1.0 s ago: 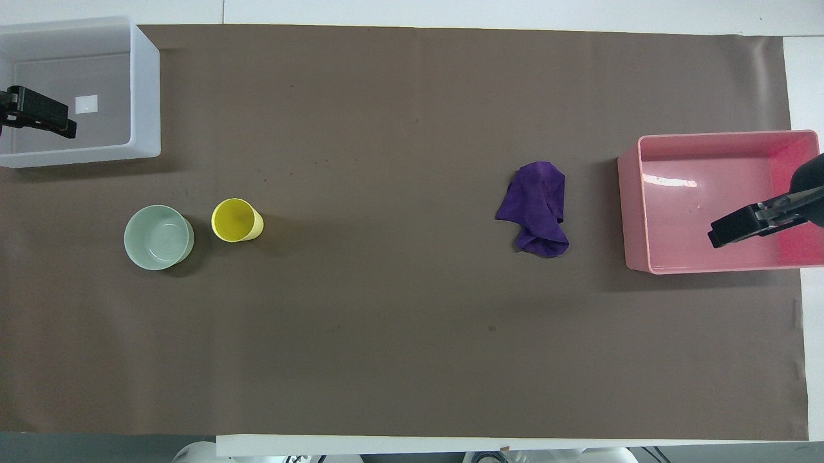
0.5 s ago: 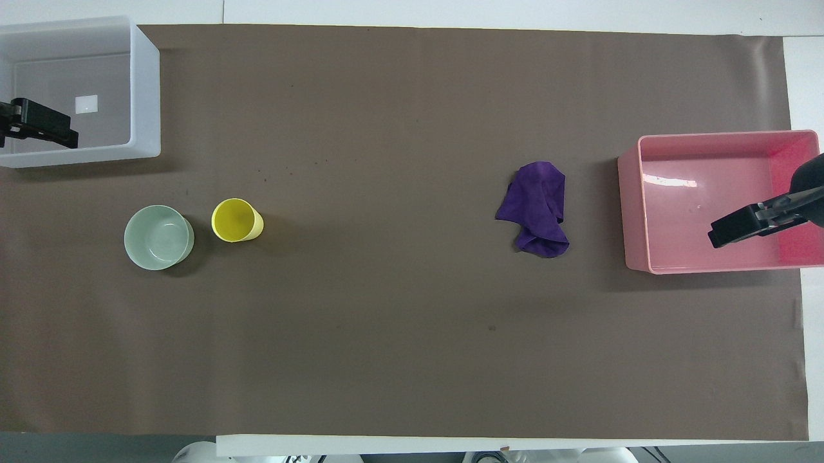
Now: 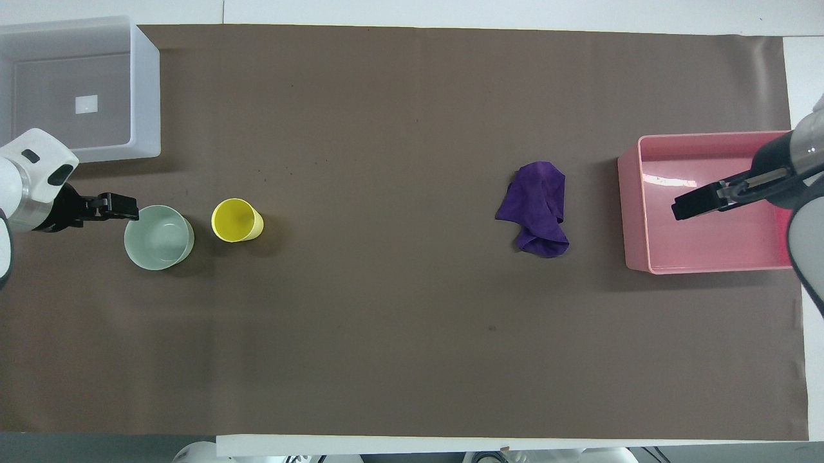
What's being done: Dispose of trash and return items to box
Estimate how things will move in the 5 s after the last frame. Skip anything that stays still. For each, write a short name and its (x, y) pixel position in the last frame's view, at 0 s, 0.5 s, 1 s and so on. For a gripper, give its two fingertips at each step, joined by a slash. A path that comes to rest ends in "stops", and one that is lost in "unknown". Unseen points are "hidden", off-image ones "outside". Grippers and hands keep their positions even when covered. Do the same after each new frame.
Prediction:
pale green bowl: (158, 237) (160, 237) (146, 214) (96, 144) (62, 81) (83, 72) (85, 89) stops
yellow cup: (237, 220) (237, 220) (237, 220) (237, 220) (237, 220) (237, 220) (237, 220) (237, 220) (237, 220) (237, 220) (233, 199)
purple cloth: (536, 208) (536, 208) (536, 208) (537, 206) (562, 194) (654, 183) (720, 198) (698, 216) (686, 225) stops
robot's left gripper: (129, 210)/(76, 217) (151, 223)/(109, 230) (139, 226)/(135, 227) (83, 185)/(81, 185) (18, 83)/(16, 84) (64, 93)/(63, 94) (51, 85)/(32, 95) (36, 111)/outside (188, 215)/(136, 222) (227, 229)/(190, 235) (215, 210)/(214, 211)
robot's right gripper: (743, 195)/(681, 212) (614, 182)/(564, 198) (572, 195)/(530, 209) (545, 207)/(531, 212) (558, 191)/(553, 193) (682, 177)/(676, 178) (742, 200)/(736, 201) (726, 222)/(714, 223) (755, 198)/(702, 206) (721, 178)/(662, 188) (750, 181)/(684, 191)

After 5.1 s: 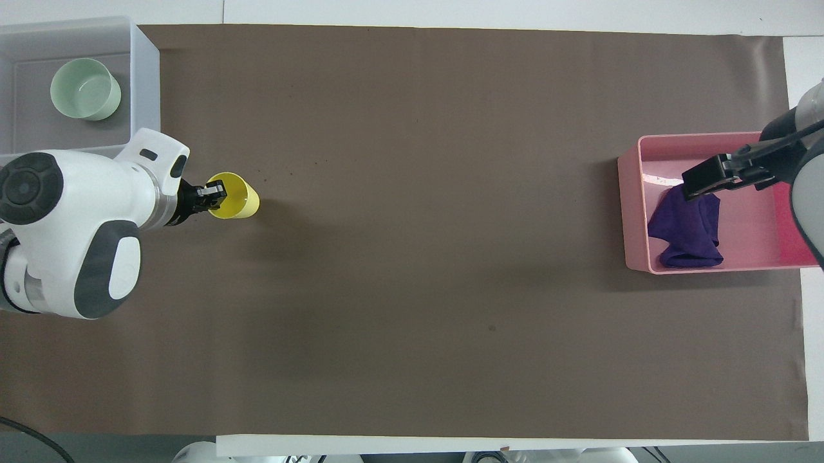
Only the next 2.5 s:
yellow cup: (232, 195) (61, 117) (49, 71) (68, 85) stops
robot's left gripper: (211, 200)/(210, 201) (29, 125)/(27, 126) (23, 78)/(22, 78) (45, 88)/(40, 91) (62, 67)/(19, 88) (75, 154)/(15, 167)

